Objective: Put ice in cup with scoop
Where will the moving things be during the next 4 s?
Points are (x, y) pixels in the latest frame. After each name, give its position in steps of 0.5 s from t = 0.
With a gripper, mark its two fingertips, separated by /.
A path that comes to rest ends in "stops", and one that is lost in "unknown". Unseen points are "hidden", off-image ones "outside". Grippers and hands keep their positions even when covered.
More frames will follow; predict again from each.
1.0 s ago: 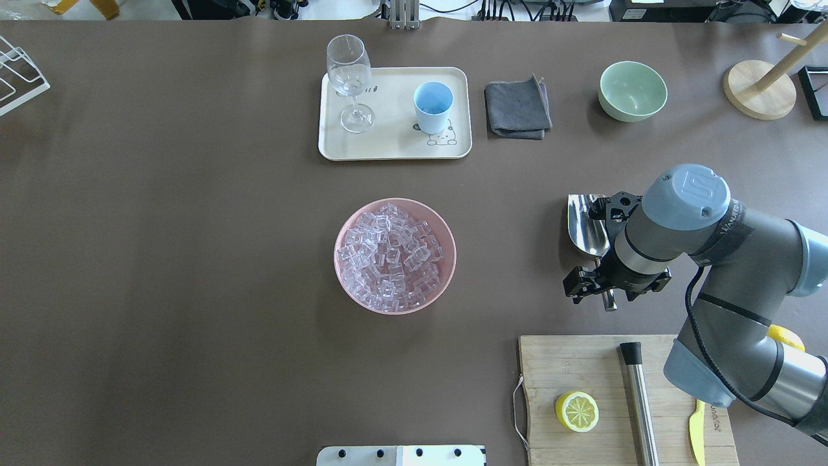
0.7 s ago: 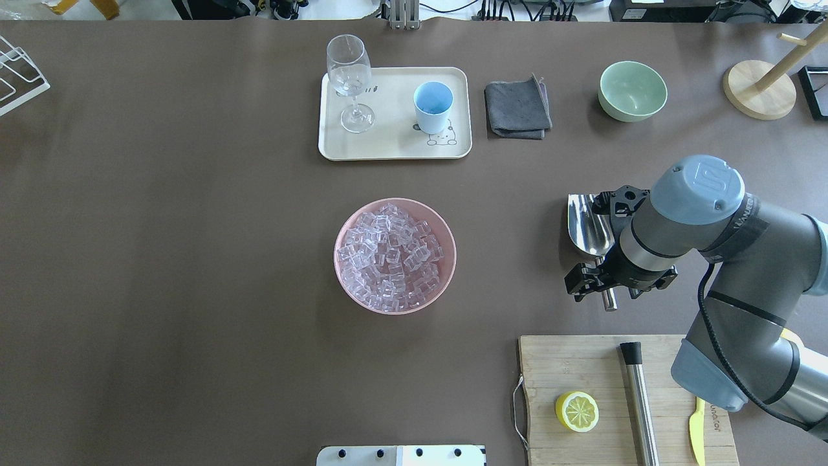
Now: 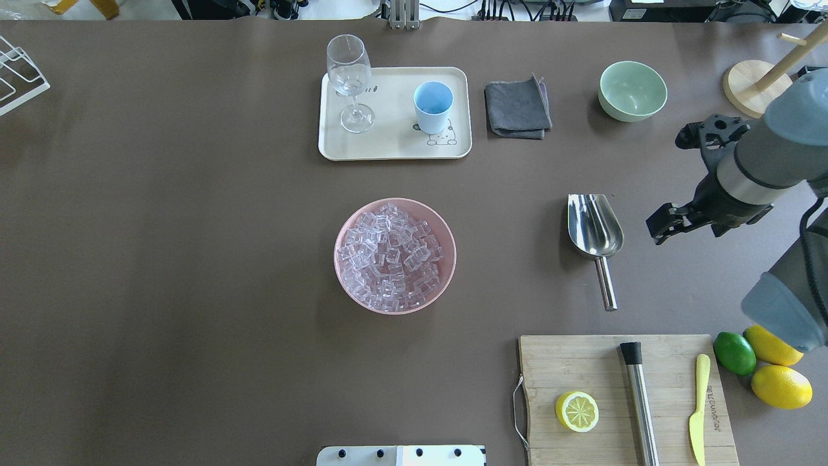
robot's right gripper: (655, 241)/(710, 234) (771, 209)/(827, 196) outside outside outside stops

